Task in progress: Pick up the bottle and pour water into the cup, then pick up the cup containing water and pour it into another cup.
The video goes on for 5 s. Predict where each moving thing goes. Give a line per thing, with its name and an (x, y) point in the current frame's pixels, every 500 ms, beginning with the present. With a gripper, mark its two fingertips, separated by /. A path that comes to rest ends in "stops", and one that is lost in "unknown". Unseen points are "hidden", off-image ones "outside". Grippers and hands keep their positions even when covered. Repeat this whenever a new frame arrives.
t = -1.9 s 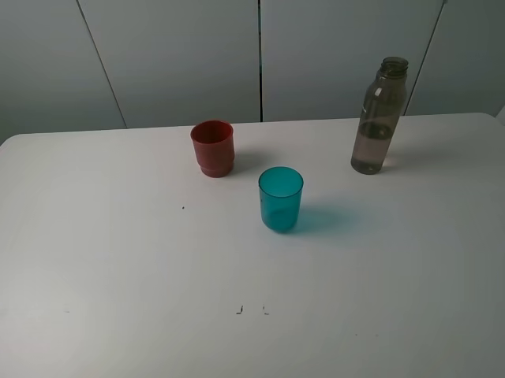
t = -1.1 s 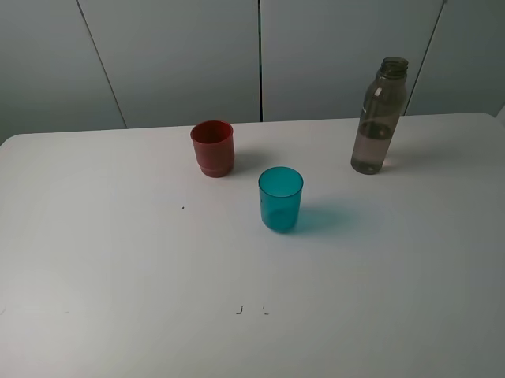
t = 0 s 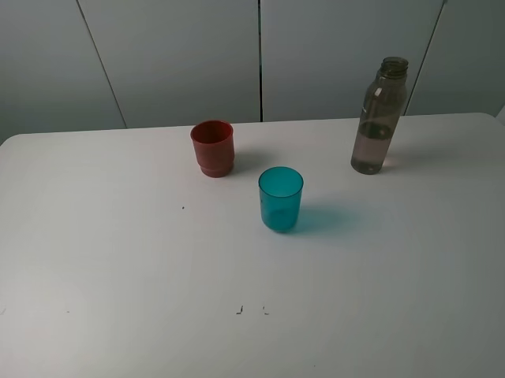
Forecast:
black robot gripper: outside outside outside outside (397, 164)/(430, 156) (378, 160)/(411, 154) (354, 157)/(390, 153) (346, 145)/(383, 141) (346, 132)/(384, 128) (346, 123)/(384, 119) (349, 120)/(386, 116)

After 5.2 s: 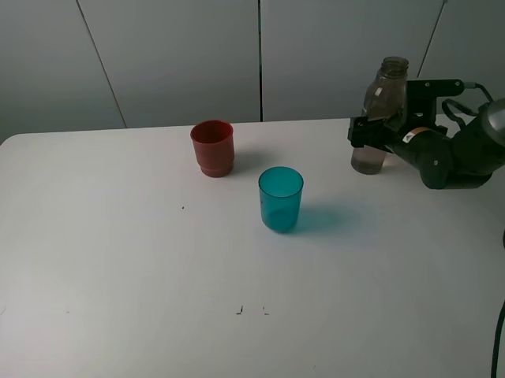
smoky transparent bottle: (380, 117) (378, 116) (376, 115) (373, 111) (366, 99) (354, 93) (340, 102) (336, 113) (332, 123) (331, 128) (331, 130)
black robot gripper: (351, 120)/(387, 117) (344, 118)/(383, 114) (347, 120)/(382, 115) (347, 118)/(379, 112) (339, 110)/(373, 101) (330, 110)/(361, 95) (320, 122)/(345, 96) (322, 132)/(340, 101) (324, 142)/(334, 106) (326, 147)/(330, 108) (327, 149)/(328, 106)

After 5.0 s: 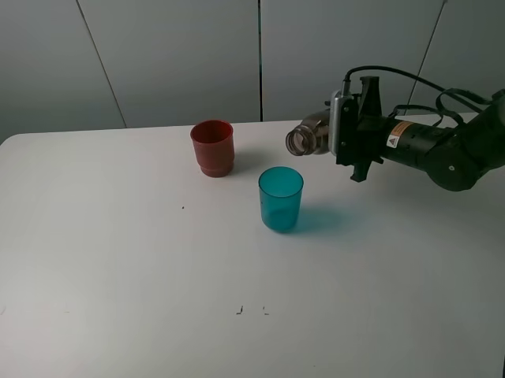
smoky transparent bottle: (331, 130) (331, 130) (331, 131) (329, 131) (328, 131) (325, 130) (326, 127) (327, 125) (327, 119) (327, 115) (327, 112)
black robot gripper: (327, 149)/(328, 106) (329, 149)/(326, 105) (331, 150)/(324, 104) (331, 150)/(320, 105) (331, 150)/(317, 105) (329, 148)/(313, 103) (331, 146)/(314, 102) (334, 143)/(314, 101) (335, 137)/(313, 95) (335, 132)/(312, 90) (335, 129)/(312, 87)

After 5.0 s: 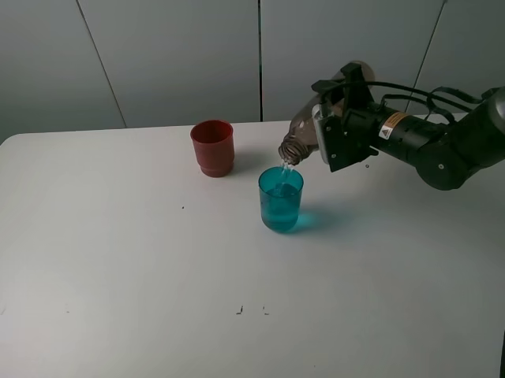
smoky transparent bottle: (327, 112) (327, 111) (324, 116) (320, 124) (332, 117) (366, 98) (385, 86) (383, 90) (381, 100) stops
black robot gripper: (335, 129)/(312, 87) (335, 128)/(312, 87) (330, 134)/(311, 91) (318, 144)/(314, 99) (316, 135)/(336, 103) (338, 112)/(373, 99) (356, 94)/(391, 89) (355, 97)/(389, 93) (353, 106)/(387, 102) (351, 114)/(385, 109) (347, 125)/(384, 119)

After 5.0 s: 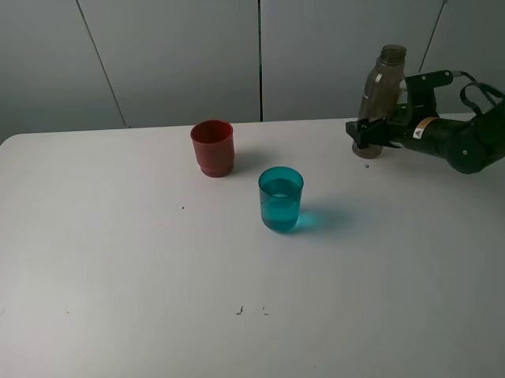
black robot gripper: (346, 126)/(384, 120) (359, 149)/(393, 139) (361, 182)/(394, 170) (328, 202)/(354, 171) (303, 216)/(325, 173) (291, 221)/(312, 177) (279, 226)/(299, 182) (271, 227)/(290, 181) (265, 225)/(285, 177) (261, 222)/(282, 174) (258, 220)/(280, 173)

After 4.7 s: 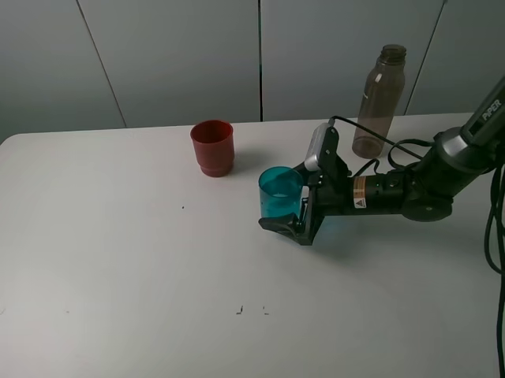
teal transparent cup: (281, 199) (281, 199) (280, 196) (280, 195) (284, 175) (283, 149) (273, 113) (259, 82) (246, 72) (243, 75) (240, 78)
black robot gripper: (259, 221)/(281, 173) (257, 219)/(280, 172) (259, 215)/(278, 179) (260, 213)/(278, 180) (263, 193)/(282, 160) (261, 165)/(281, 136) (248, 127)/(271, 104) (234, 91)/(258, 74) (223, 80)/(246, 65) (221, 87)/(243, 68) (220, 93)/(240, 70)

